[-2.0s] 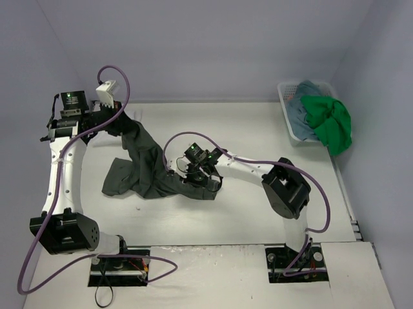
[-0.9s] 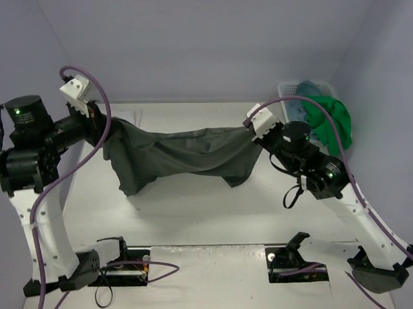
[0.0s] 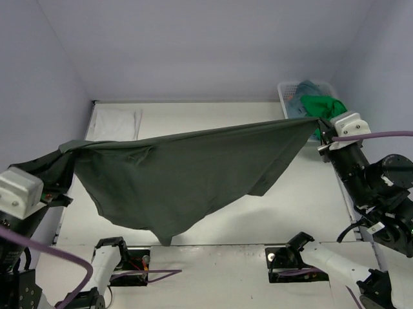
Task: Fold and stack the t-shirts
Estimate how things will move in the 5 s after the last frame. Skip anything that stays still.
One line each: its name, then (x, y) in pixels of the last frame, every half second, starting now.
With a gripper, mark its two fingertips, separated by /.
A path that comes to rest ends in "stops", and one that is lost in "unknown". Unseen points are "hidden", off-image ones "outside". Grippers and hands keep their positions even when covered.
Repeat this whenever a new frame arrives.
dark gray t-shirt: (179, 176) (181, 173) (186, 157) (187, 171) (191, 202) (192, 196) (192, 178) (200, 167) (199, 161) stops
left gripper: (73, 155)/(71, 152) (81, 148)/(80, 145) (105, 139)/(105, 135) (93, 164)/(91, 160) (95, 175)/(93, 171) (113, 143)/(114, 140) (132, 123)/(134, 121) (152, 121)/(153, 119) (158, 109)/(161, 108) (168, 116)/(171, 115) (169, 116)/(172, 116)
right gripper: (319, 119)/(318, 122) (315, 127)/(314, 130) (309, 131)/(308, 133) (321, 137)/(320, 140) (323, 143)/(321, 145) (290, 143)/(289, 145) (267, 137)/(268, 139) (266, 130)/(267, 132) (256, 126)/(258, 128) (255, 127)/(257, 128) (254, 123)/(256, 124)

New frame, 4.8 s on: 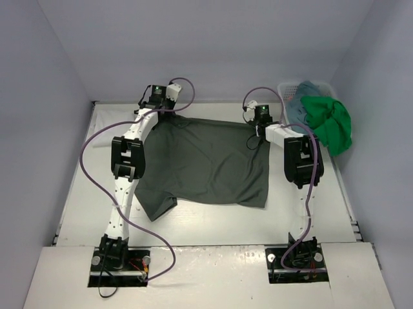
left gripper: (170, 117)/(172, 117) (168, 116)/(171, 115) (166, 116)/(173, 114) (165, 116)/(175, 114) (157, 139)/(167, 136) (147, 170)/(157, 165) (146, 192)/(156, 186) (153, 206)/(164, 198) (155, 214)/(169, 206) (158, 223)/(173, 214) (163, 222)/(175, 212)
right gripper: (255, 126)/(257, 127) (253, 119)/(255, 120) (249, 116)/(262, 118) (249, 116)/(265, 118) (250, 136)/(266, 141) (250, 162)/(266, 171) (250, 181)/(267, 191) (251, 194)/(268, 201) (253, 194)/(268, 199) stops

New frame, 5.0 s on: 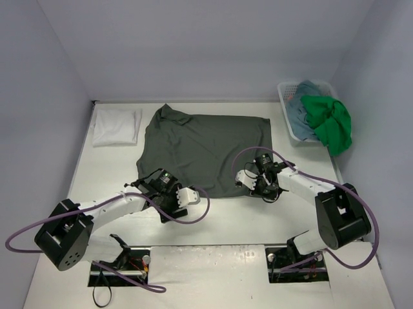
dark gray t-shirt: (203, 157) (203, 157) (203, 157) (204, 154) (204, 151) (204, 149) (204, 147) (204, 146) stops
left gripper: (163, 222)/(176, 212) (161, 218)/(168, 212) (158, 212)/(161, 210) (152, 204)/(154, 203) (145, 196)/(148, 195) (143, 165)/(146, 165) (150, 147)/(152, 146) (153, 146)/(158, 144) (156, 148)/(164, 142) (156, 149)/(166, 143) (156, 155)/(162, 152)
right gripper: (253, 193)/(268, 198) (257, 192)/(265, 195) (261, 190)/(263, 191) (263, 182)/(266, 184) (266, 175)/(268, 176) (266, 163)/(269, 164) (264, 152)/(267, 153) (262, 148)/(268, 152) (259, 146)/(269, 153) (258, 136)/(269, 145) (253, 145)/(259, 150)

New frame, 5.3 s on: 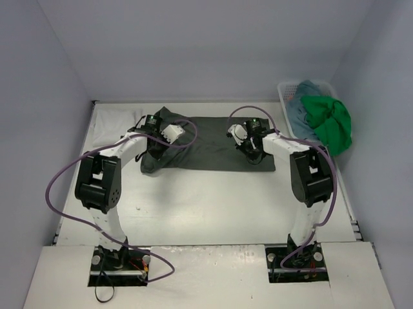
dark gray t-shirt: (205, 144) (205, 144) (205, 151) (203, 163) stops
left gripper: (156, 158)/(159, 158) (157, 165)/(159, 165) (154, 174)/(157, 173) (150, 183)/(154, 182) (154, 150)/(163, 152) (157, 146)/(166, 149) (158, 144)/(166, 147) (158, 143)/(167, 146) (159, 140)/(168, 144) stops
right gripper: (249, 156)/(252, 158) (248, 158)/(251, 159) (250, 166)/(252, 167) (245, 173)/(250, 176) (238, 164)/(253, 174) (244, 143)/(259, 156) (252, 133)/(264, 146) (257, 129)/(268, 144) (259, 129)/(269, 144) (260, 132)/(268, 144) (264, 139)/(267, 142)

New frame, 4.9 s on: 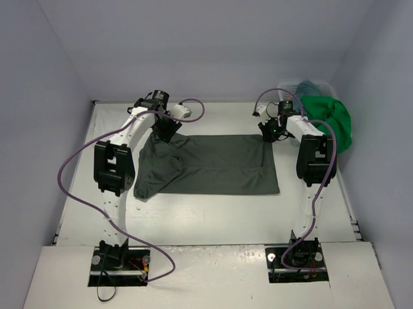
left gripper: (159, 140)/(168, 143) (162, 141)/(170, 144) (166, 143)/(174, 146) (167, 145)/(175, 147) (170, 142)/(173, 143) (167, 142)/(174, 144) (158, 140)/(168, 144) (154, 149)/(164, 154) (153, 153)/(163, 159) (153, 155)/(164, 161) (157, 157)/(161, 159)

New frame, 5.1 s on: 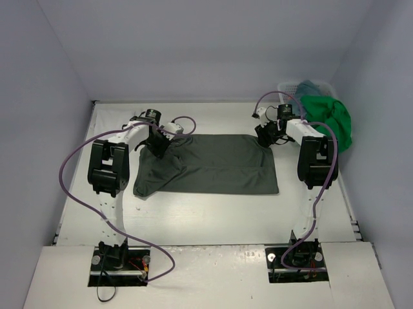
left gripper: (158, 157)/(161, 158) (156, 151)/(158, 152) (152, 145)/(158, 148) (152, 147)/(160, 152) (153, 147)/(161, 152) (155, 147)/(162, 150) (157, 147)/(161, 149) (156, 142)/(159, 143) (156, 134)/(159, 135) (162, 130)/(165, 131) (168, 134)/(171, 135)

